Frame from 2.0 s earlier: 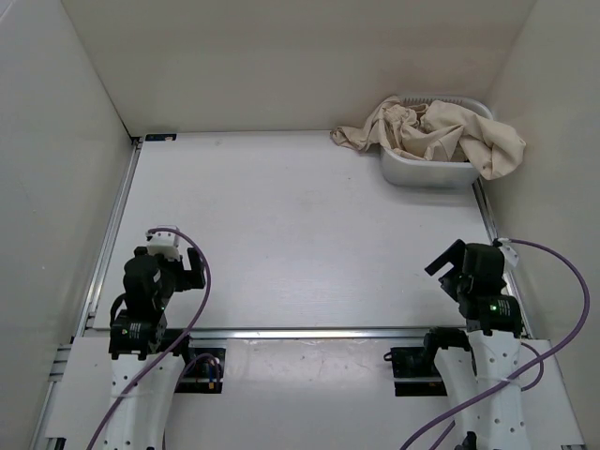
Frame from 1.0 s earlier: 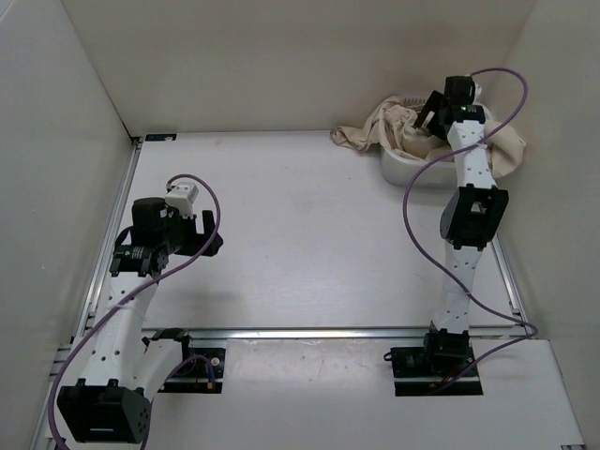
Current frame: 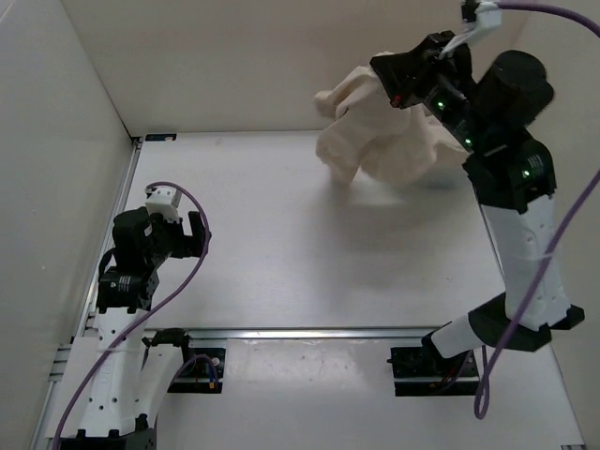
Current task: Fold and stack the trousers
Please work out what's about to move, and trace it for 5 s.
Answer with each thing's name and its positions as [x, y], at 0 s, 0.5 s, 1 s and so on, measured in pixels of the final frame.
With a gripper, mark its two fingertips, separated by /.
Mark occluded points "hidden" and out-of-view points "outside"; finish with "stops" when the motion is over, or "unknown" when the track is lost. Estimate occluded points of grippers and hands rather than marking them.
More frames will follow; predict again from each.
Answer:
beige trousers: [382, 127] [334, 262] [343, 263] [343, 263] [331, 252] [305, 236] [296, 238] [288, 240] [279, 246] [226, 276] [210, 283]
robot's left gripper: [177, 228]/[209, 232] [162, 217]/[196, 217] [191, 265]/[220, 266] [211, 308]/[237, 311] [217, 313]/[219, 314] [147, 253]/[149, 253] [147, 270]/[175, 259] [176, 240]/[205, 236] [172, 242]/[201, 237] [162, 227]/[190, 220] [211, 207]/[237, 207]
robot's right gripper: [375, 56]/[375, 56] [362, 155]/[387, 166] [322, 241]/[353, 232] [331, 242]/[361, 240] [350, 246]/[351, 246] [243, 142]/[243, 142] [429, 230]/[459, 251] [319, 185]/[350, 183] [319, 212]/[319, 212] [245, 252]/[245, 252] [318, 272]/[346, 254]

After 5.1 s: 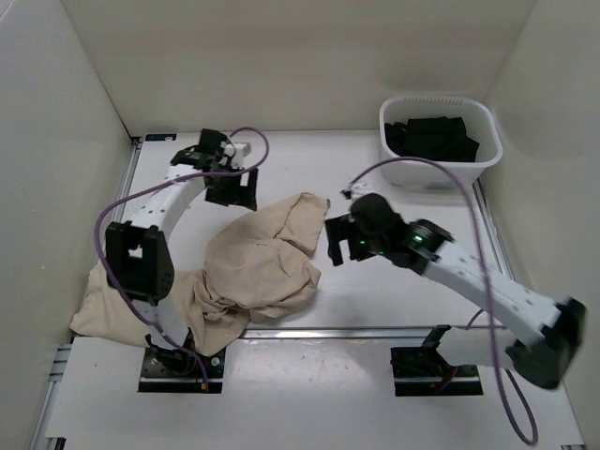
beige trousers: [214, 280] [214, 280] [207, 277] [242, 246] [252, 255] [256, 259] [255, 259] [258, 260] [264, 264] [262, 256] [258, 250]
robot's left gripper: [229, 205]/[255, 208] [276, 220]/[299, 232] [257, 202]/[258, 202] [164, 138]/[165, 138] [134, 191]/[135, 191] [126, 235]/[127, 234] [108, 220]/[109, 219] [65, 189]/[68, 188] [115, 246]/[135, 233] [136, 255]/[140, 253] [97, 208]/[97, 208]
robot's right gripper: [328, 253]/[359, 243] [334, 255]/[365, 256] [288, 281]/[307, 273] [365, 218]/[365, 218] [312, 254]/[343, 239] [391, 258]/[416, 279] [413, 288]/[414, 289] [441, 258]/[441, 258] [435, 290]/[435, 290] [433, 288]/[433, 288] [464, 219]/[464, 219]

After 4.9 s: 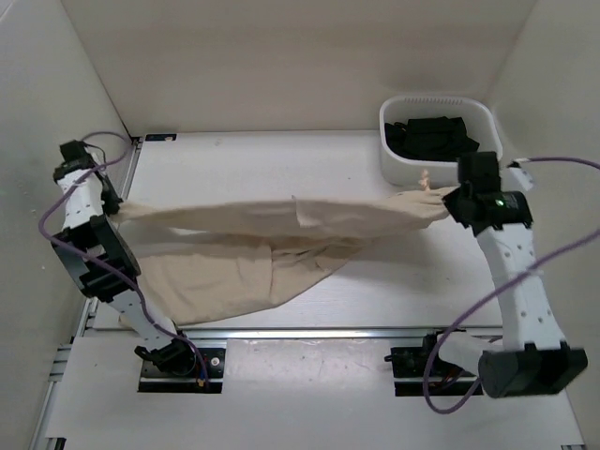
beige trousers: [259, 247] [270, 271] [285, 298] [286, 299] [286, 298] [288, 300] [289, 300] [289, 300] [287, 267] [292, 260] [291, 266]
robot's left gripper: [112, 216]/[112, 216] [101, 285]/[102, 284] [88, 282]/[116, 265] [140, 282]/[168, 270] [163, 277]/[164, 276] [147, 311]/[155, 308] [105, 265]/[135, 249] [191, 279]/[219, 273] [197, 276]/[198, 276] [184, 277]/[204, 275] [153, 228]/[177, 220]
robot's right gripper: [456, 207]/[456, 207] [478, 268]/[483, 278] [461, 245]/[487, 271] [418, 247]/[444, 265] [422, 258]/[422, 258] [426, 297]/[445, 319] [444, 259]/[463, 289] [429, 271]/[441, 284] [449, 251]/[449, 251] [460, 264]/[460, 264] [462, 273]/[462, 273]

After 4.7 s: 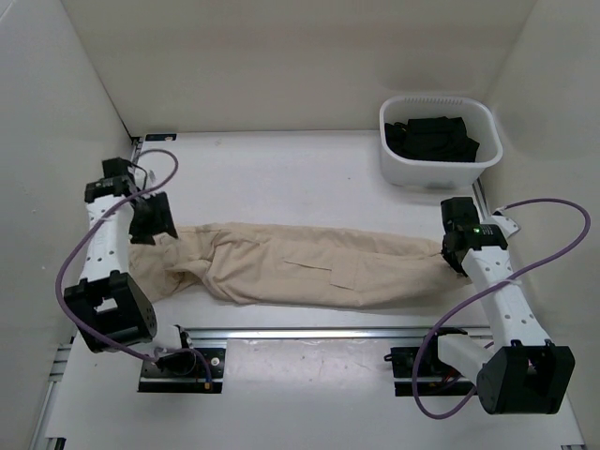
beige trousers: [290, 265] [293, 266] [295, 267] [295, 269] [295, 269] [296, 269] [302, 258] [310, 232] [302, 234] [300, 233] [297, 235]
robot's left gripper: [157, 243]/[178, 236] [163, 243]/[186, 235] [167, 242]/[178, 238] [164, 249]/[185, 241] [167, 238]/[182, 232] [173, 240]/[180, 237] [155, 231]/[156, 231] [134, 142]/[135, 142] [144, 210]/[168, 201] [160, 287]/[188, 278] [171, 285]/[172, 284]
robot's right gripper: [462, 265]/[462, 265] [460, 274]/[460, 274] [464, 273]/[464, 273] [458, 283]/[458, 283] [457, 286]/[457, 286] [454, 287]/[454, 287] [474, 267]/[474, 267] [467, 181]/[469, 182] [462, 200]/[486, 218] [442, 234]/[461, 253] [452, 253]/[452, 253]

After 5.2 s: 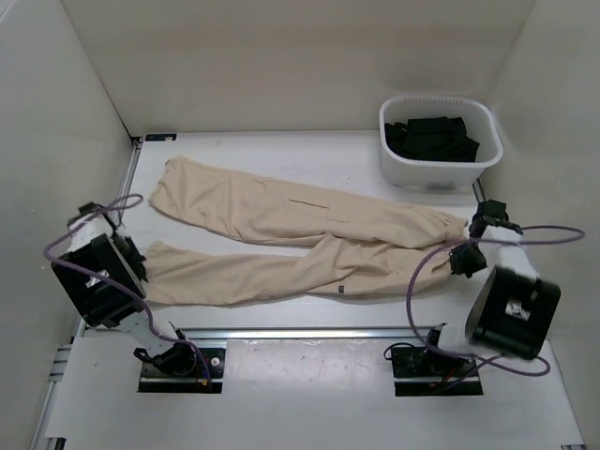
beige trousers: [294, 237] [293, 223] [298, 226] [298, 228] [298, 228] [296, 239] [302, 243] [305, 245] [305, 246] [305, 246] [295, 226]
robot's left gripper: [145, 280]/[146, 280] [144, 202]/[150, 199] [134, 215]/[158, 203] [139, 227]/[162, 215] [155, 222]/[156, 222] [133, 253]/[134, 253] [136, 223]/[143, 216] [131, 231]/[155, 214] [141, 270]/[157, 258] [144, 257]/[151, 251] [121, 245]/[123, 244]
robot's right gripper: [455, 272]/[455, 272] [455, 280]/[455, 280] [456, 268]/[456, 268] [453, 280]/[453, 280] [459, 275]/[459, 275] [471, 274]/[471, 274] [459, 269]/[459, 269] [456, 272]/[456, 272] [455, 275]/[455, 275] [456, 273]/[456, 273] [479, 223]/[479, 223]

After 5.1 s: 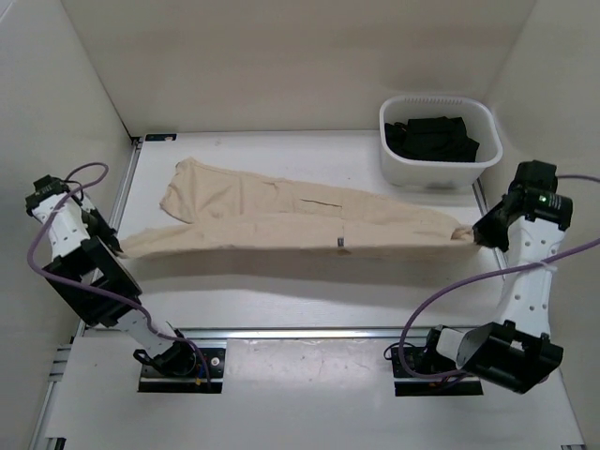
beige trousers: [291, 218] [298, 258] [297, 262] [297, 262] [297, 262] [296, 264] [293, 268] [290, 265] [291, 263] [296, 260] [298, 265]
robot's left gripper: [118, 254]/[120, 252] [118, 309]/[120, 307] [107, 281]/[126, 264] [135, 283]/[152, 272] [137, 196]/[162, 186] [159, 212]/[181, 207] [143, 228]/[169, 220] [161, 185]/[184, 178] [173, 182]/[173, 182] [147, 177]/[147, 177] [135, 230]/[154, 223]
robot's right gripper: [477, 241]/[477, 241] [465, 309]/[465, 309] [479, 277]/[495, 304] [446, 288]/[457, 304] [472, 214]/[487, 237] [447, 228]/[458, 245] [451, 241]/[451, 241] [442, 227]/[442, 227] [445, 223]/[445, 223] [461, 206]/[461, 206] [464, 257]/[464, 257]

